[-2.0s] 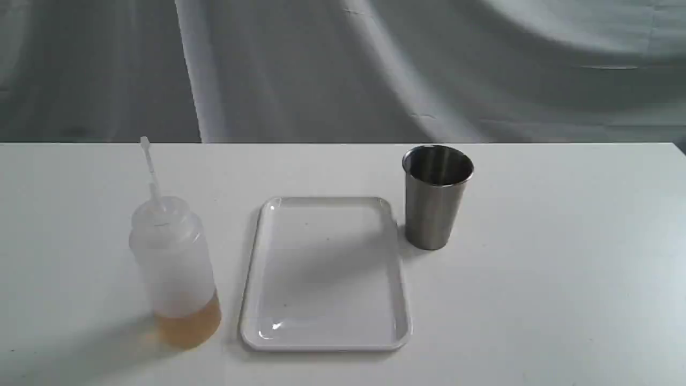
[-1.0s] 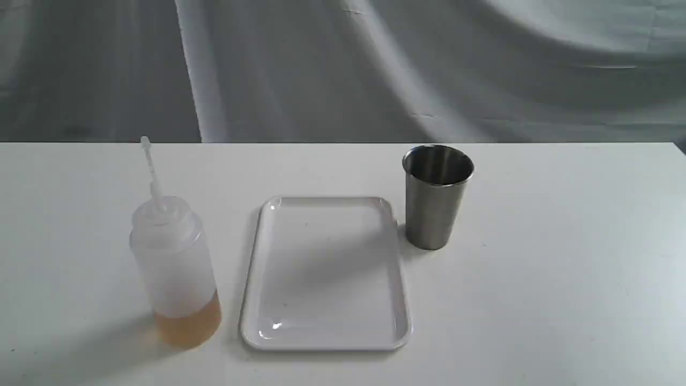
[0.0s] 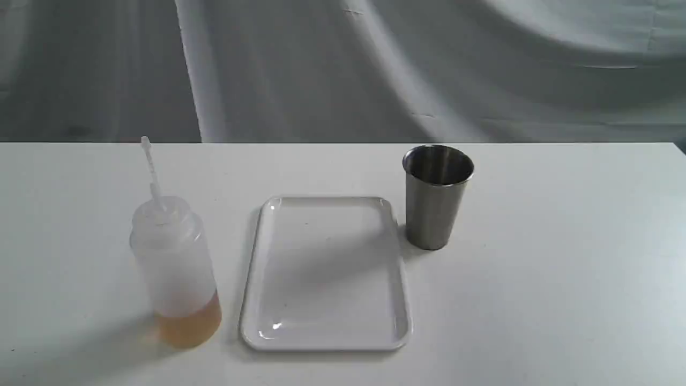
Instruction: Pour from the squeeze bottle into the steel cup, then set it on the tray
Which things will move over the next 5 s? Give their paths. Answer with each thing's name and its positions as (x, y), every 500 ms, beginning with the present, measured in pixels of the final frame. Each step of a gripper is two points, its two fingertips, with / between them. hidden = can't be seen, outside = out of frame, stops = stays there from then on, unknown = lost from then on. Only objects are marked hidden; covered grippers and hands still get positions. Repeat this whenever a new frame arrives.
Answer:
robot's right gripper: outside (516, 62)/(516, 62) (307, 226)/(307, 226) (267, 303)/(267, 303) (248, 310)/(248, 310) (224, 337)/(272, 292) (195, 344)/(274, 273) (155, 319)/(234, 256) (133, 302)/(212, 249) (133, 300)/(213, 250) (149, 291)/(203, 258)

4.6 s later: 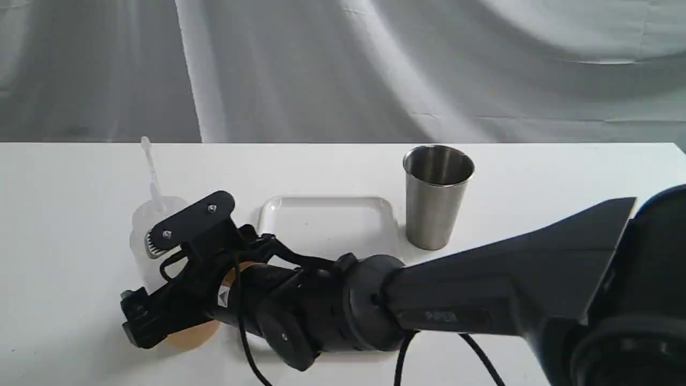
translucent squeeze bottle with amber liquid: (176, 268) (178, 266) (224, 203) (378, 188) (547, 194) (587, 199) (581, 169) (573, 154) (555, 159) (559, 145) (558, 141)
robot's right gripper: (133, 300)/(213, 250) (149, 293)/(203, 260) (183, 241)/(236, 204) (332, 202)/(386, 171) (524, 216)/(586, 191) (553, 236)/(616, 210) (541, 196)/(602, 169) (555, 161)/(608, 126) (533, 184)/(571, 137) (547, 164)/(582, 113) (562, 166)/(593, 114)

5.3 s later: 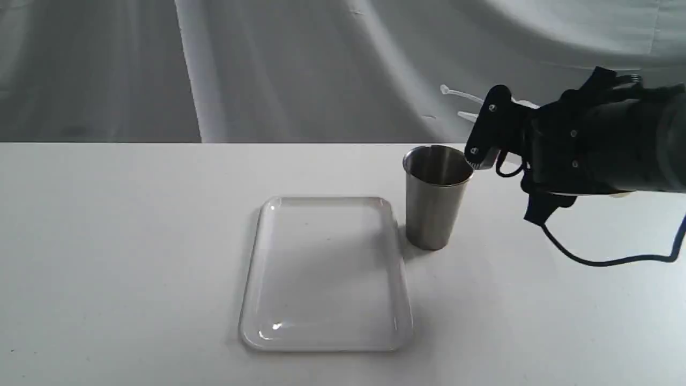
translucent squeeze bottle with amber liquid: (554, 146) (553, 139) (550, 135) (543, 124) (550, 117) (561, 106) (567, 100) (569, 98) (568, 98) (562, 100) (555, 102)
robot's right gripper: (555, 173)/(581, 120) (552, 163)/(571, 108) (544, 156)/(560, 102) (543, 145)/(550, 90) (565, 138)/(557, 82) (570, 127)/(554, 73) (579, 118)/(557, 66) (581, 117)/(559, 65) (581, 117)/(558, 65) (577, 117)/(555, 66) (562, 121)/(551, 67)

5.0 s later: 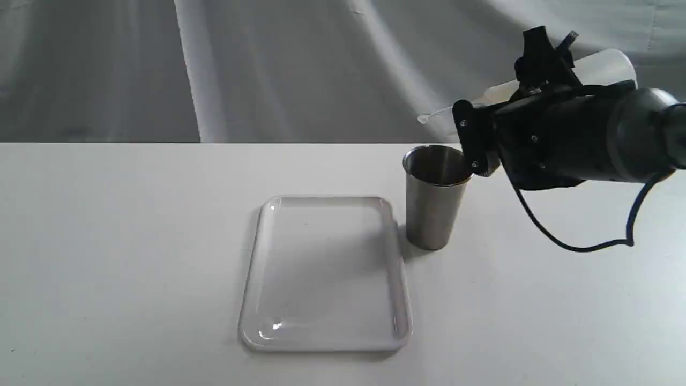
translucent squeeze bottle with amber liquid: (555, 102) (560, 105) (559, 112) (553, 102) (546, 80) (546, 54) (563, 22) (528, 46) (495, 86) (412, 103) (360, 130)
robot's right gripper: (562, 121)/(551, 67) (568, 125)/(563, 69) (561, 130)/(573, 75) (540, 148)/(575, 101) (514, 106)/(571, 74) (506, 72)/(571, 64) (524, 27)/(594, 27) (486, 45)/(550, 46) (451, 111)/(509, 100) (373, 137)/(427, 119) (280, 130)/(329, 109)

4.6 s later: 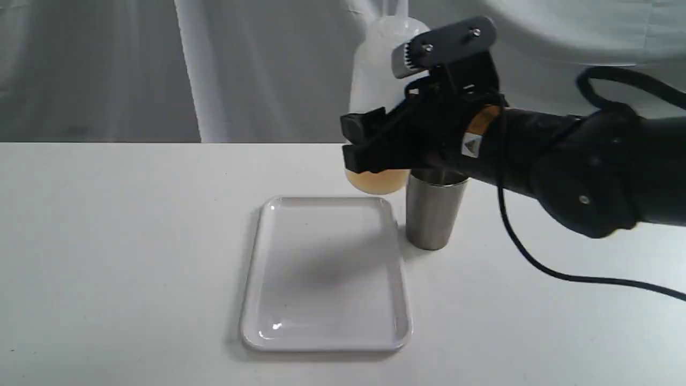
translucent squeeze bottle with amber liquid: (384, 102) (352, 140) (319, 178) (303, 206) (303, 216) stops
robot's right gripper: (344, 124)/(396, 104) (272, 152)/(320, 130) (274, 214)/(318, 191) (277, 231)/(321, 209) (277, 234)/(321, 212) (276, 235)/(322, 210) (267, 236)/(327, 203) (261, 197)/(324, 165) (257, 119)/(331, 91) (335, 87)/(427, 46) (513, 94)/(542, 77)

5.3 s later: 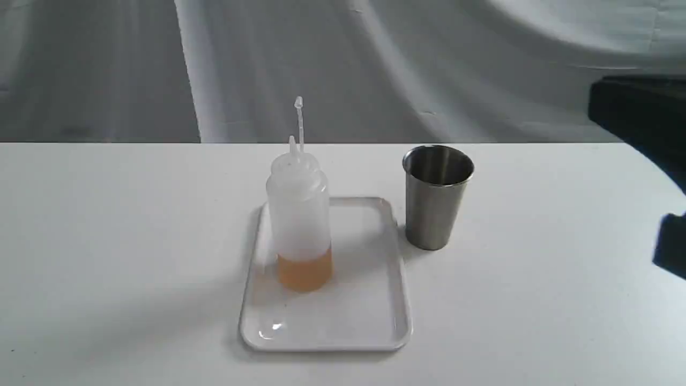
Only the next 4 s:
robot's right gripper: (608, 97)/(608, 96) (646, 151)/(646, 151) outside outside outside outside outside stops

